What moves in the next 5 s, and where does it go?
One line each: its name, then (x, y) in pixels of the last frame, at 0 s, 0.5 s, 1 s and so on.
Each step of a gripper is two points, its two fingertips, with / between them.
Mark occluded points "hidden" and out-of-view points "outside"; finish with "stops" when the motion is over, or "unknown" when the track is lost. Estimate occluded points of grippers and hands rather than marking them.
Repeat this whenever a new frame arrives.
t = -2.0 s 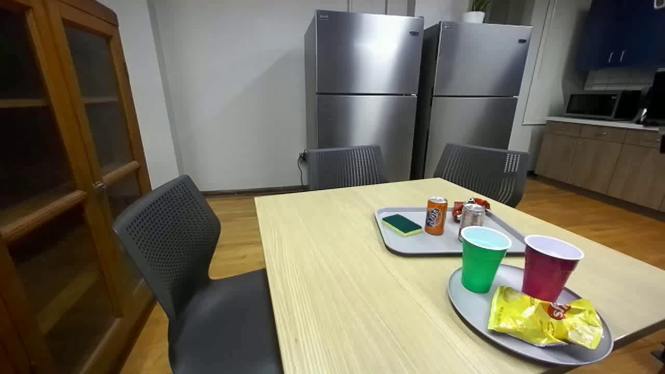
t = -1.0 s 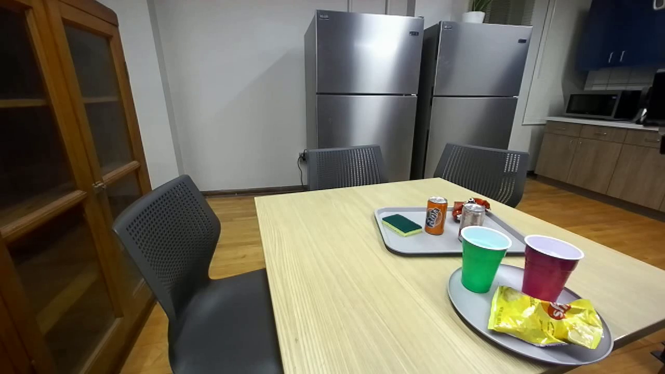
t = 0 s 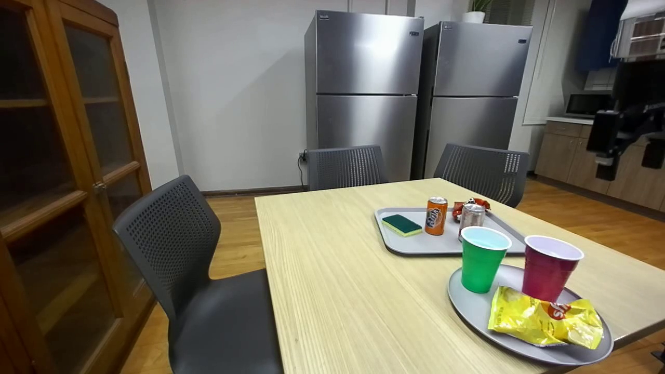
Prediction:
magenta plastic cup: (550, 267) (550, 267) (550, 267) (550, 267) (550, 267) (550, 267) (553, 267) (552, 263) (546, 247) (551, 228) (575, 226)
gripper: (647, 166)/(608, 178) (609, 189)/(572, 197) (593, 212)/(557, 220) (589, 227)/(554, 235) (591, 243)/(557, 251) (586, 251)/(564, 257) (576, 254)/(572, 255) (572, 247)/(570, 247) (562, 234)/(560, 235) (567, 212)/(565, 213) (601, 209)/(599, 209)

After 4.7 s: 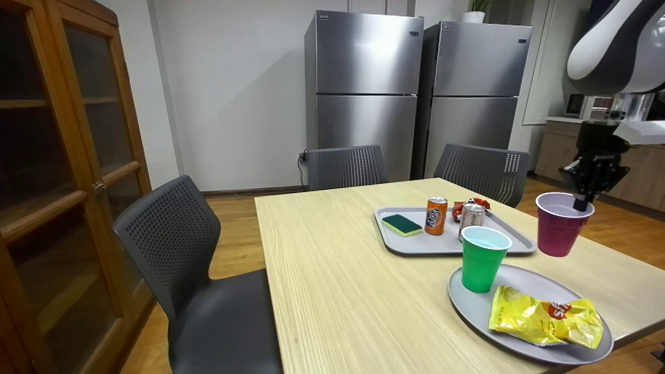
magenta plastic cup: (562, 223) (586, 228) (588, 241) (589, 251) stops
gripper: (583, 209)/(581, 210) (612, 215)/(610, 215) (610, 229)/(607, 229) (613, 240)/(611, 240) (620, 241)/(600, 240) (631, 214)/(598, 214) (620, 190)/(590, 193) (582, 185)/(558, 191) (538, 188)/(517, 196) (514, 198)/(489, 207) (511, 203)/(486, 212)

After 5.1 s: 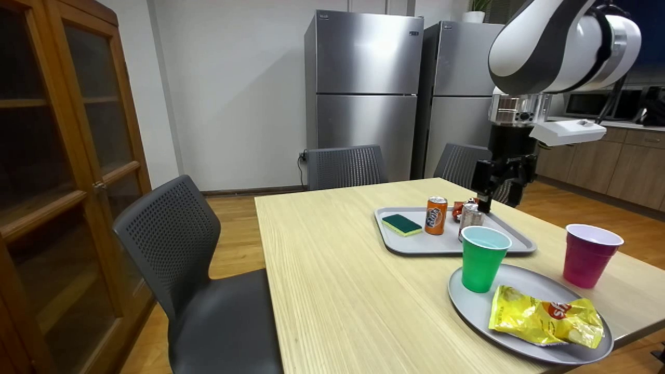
green plastic cup: (483, 258) (483, 258) (483, 258) (483, 258) (483, 258) (483, 258) (482, 257) (479, 254) (467, 247) (440, 244) (411, 252)
gripper: (511, 203)/(486, 212) (505, 209)/(478, 216) (485, 226)/(459, 234) (476, 238)/(450, 247) (476, 243)/(450, 252) (471, 247)/(454, 253) (465, 249)/(463, 250) (465, 246)/(464, 247) (457, 235)/(455, 236) (428, 236)/(427, 237) (398, 245)/(397, 246)

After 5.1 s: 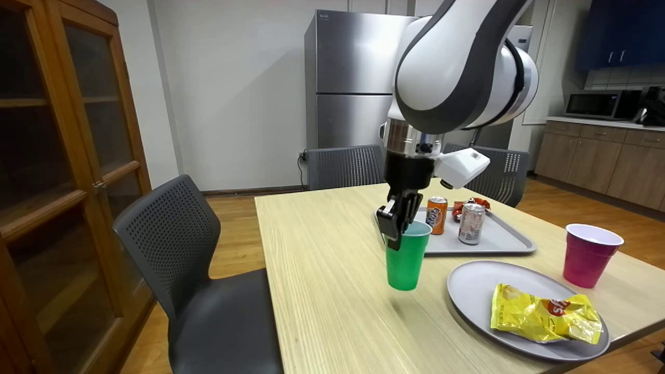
green plastic cup: (407, 253) (387, 262) (381, 269) (377, 276) (373, 283) stops
gripper: (394, 247)/(393, 248) (375, 258)/(374, 260) (366, 272)/(365, 274) (363, 280)/(362, 283) (361, 269)/(348, 288) (360, 245)/(339, 269) (377, 222)/(357, 245) (417, 208)/(399, 229) (450, 208)/(432, 227) (480, 213)/(461, 232) (480, 215)/(461, 233)

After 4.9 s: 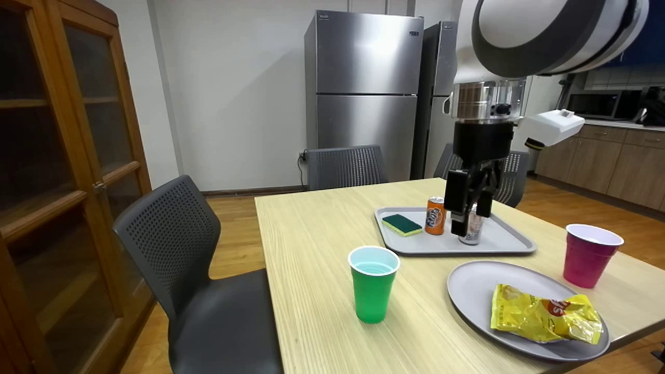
gripper: (480, 215)/(461, 233) (480, 215)/(461, 233) (493, 219)/(479, 237) (527, 223)/(521, 243) (546, 226)/(541, 249) (540, 240)/(535, 264) (551, 258)/(550, 285) (565, 271)/(569, 300) (571, 281)/(578, 314) (571, 287)/(578, 322) (559, 284)/(564, 317)

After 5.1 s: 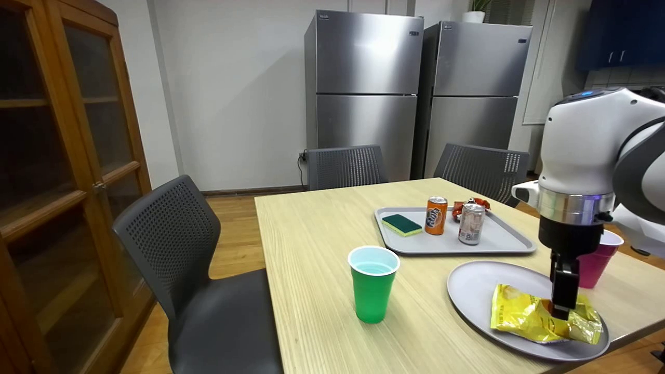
yellow chip bag: (543, 316) (544, 316) (542, 313) (525, 301) (508, 271) (481, 255) (446, 246) (417, 251) (412, 265) (406, 277) (407, 276)
gripper: (556, 283)/(561, 316) (553, 287)/(557, 314) (554, 299)/(554, 307) (536, 294)/(536, 294) (519, 262)/(519, 262) (493, 247)/(493, 247) (456, 237)/(456, 237) (425, 244)/(425, 245) (413, 259)/(413, 259) (411, 267)/(411, 267) (415, 256)/(406, 271)

